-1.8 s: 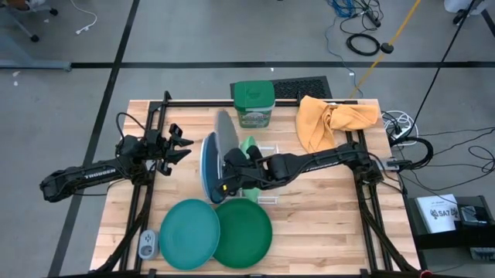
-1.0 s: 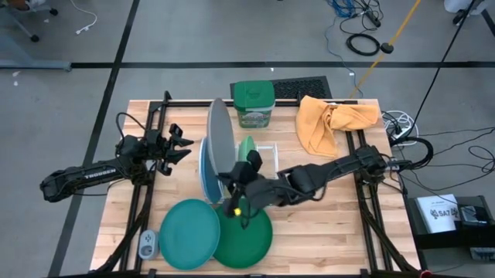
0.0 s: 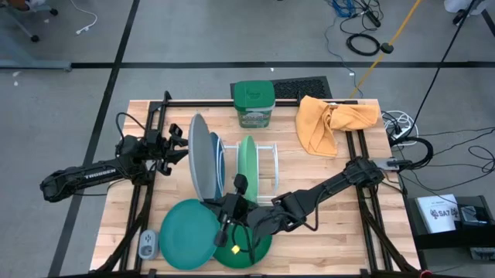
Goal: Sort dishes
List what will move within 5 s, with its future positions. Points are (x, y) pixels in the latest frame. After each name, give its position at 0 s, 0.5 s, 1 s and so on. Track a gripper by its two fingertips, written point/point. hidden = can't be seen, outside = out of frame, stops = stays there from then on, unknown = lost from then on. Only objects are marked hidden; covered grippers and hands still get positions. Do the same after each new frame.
gray plate: (203, 158) (208, 163) (214, 168) (214, 162) stops
teal plate: (189, 234) (189, 234) (189, 234) (189, 234) (189, 234) (189, 234) (189, 234) (189, 234) (189, 234) (183, 227) (186, 210)
robot's left gripper: (192, 143)/(190, 151) (192, 143)/(190, 151) (192, 143)/(190, 151) (192, 143)/(190, 151) (192, 143)/(190, 151) (192, 143)/(190, 151) (192, 143)/(190, 151) (193, 143)/(190, 151) (194, 144)/(191, 152) (194, 144)/(191, 152) (174, 140)/(169, 149)
robot's right gripper: (201, 199)/(201, 199) (205, 194)/(205, 194) (213, 189)/(214, 188) (212, 196)/(220, 187) (213, 201)/(219, 191) (228, 224)/(229, 212) (231, 235)/(224, 227) (220, 243)/(213, 239) (218, 243)/(212, 241) (215, 238)/(214, 238) (208, 235)/(208, 235)

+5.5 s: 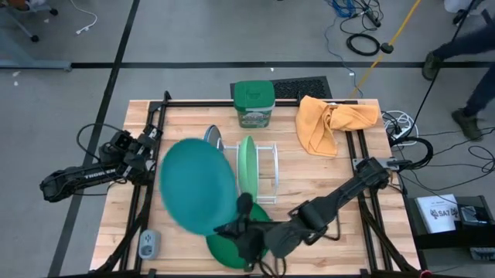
teal plate: (198, 187) (202, 169) (209, 161) (217, 156) (223, 154) (224, 164) (226, 175) (226, 175) (226, 169) stops
robot's right gripper: (214, 231)/(214, 231) (212, 218)/(212, 218) (201, 204)/(201, 204) (222, 185)/(222, 185) (218, 180)/(218, 180) (218, 181)/(219, 179) (216, 186)/(222, 175) (221, 179)/(227, 170) (221, 176)/(231, 164) (224, 216)/(227, 200) (259, 254)/(257, 240)

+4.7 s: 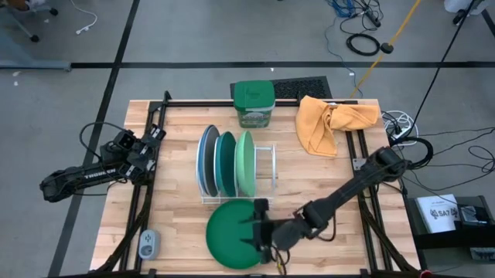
dark green plate: (239, 233) (239, 233) (239, 233) (244, 231) (245, 234) (257, 200) (269, 164) (266, 157) (263, 151) (261, 152) (259, 154)
robot's right gripper: (237, 238)/(236, 222) (266, 260)/(263, 248) (267, 262)/(263, 251) (264, 255)/(262, 251) (263, 261)/(263, 261) (261, 243)/(261, 242) (259, 198)/(259, 198) (266, 179)/(266, 179) (263, 170)/(263, 170) (257, 170)/(257, 170) (255, 171)/(256, 171)

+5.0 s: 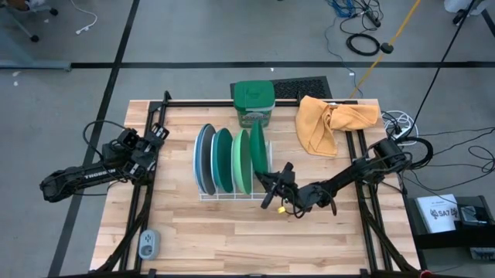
dark green plate: (259, 154) (261, 162) (263, 173) (261, 166) (261, 158) stops
robot's left gripper: (160, 145)/(153, 153) (160, 145)/(153, 153) (160, 145)/(153, 153) (160, 145)/(154, 153) (160, 145)/(154, 153) (178, 144)/(174, 150) (186, 143)/(186, 143) (183, 141)/(183, 141) (193, 148)/(193, 148) (195, 156)/(195, 156) (197, 157)/(197, 157)
robot's right gripper: (255, 171)/(256, 171) (255, 175)/(259, 169) (262, 180)/(266, 169) (257, 172)/(263, 162) (255, 167)/(263, 157) (264, 182)/(268, 170) (286, 168)/(286, 168) (306, 166)/(306, 166) (303, 165)/(303, 165) stops

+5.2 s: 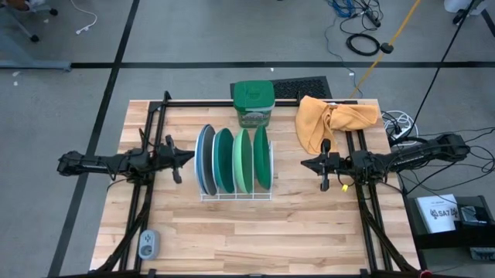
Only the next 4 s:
robot's right gripper: (300, 163)/(300, 163) (302, 163)/(303, 163) (321, 148)/(321, 148) stops

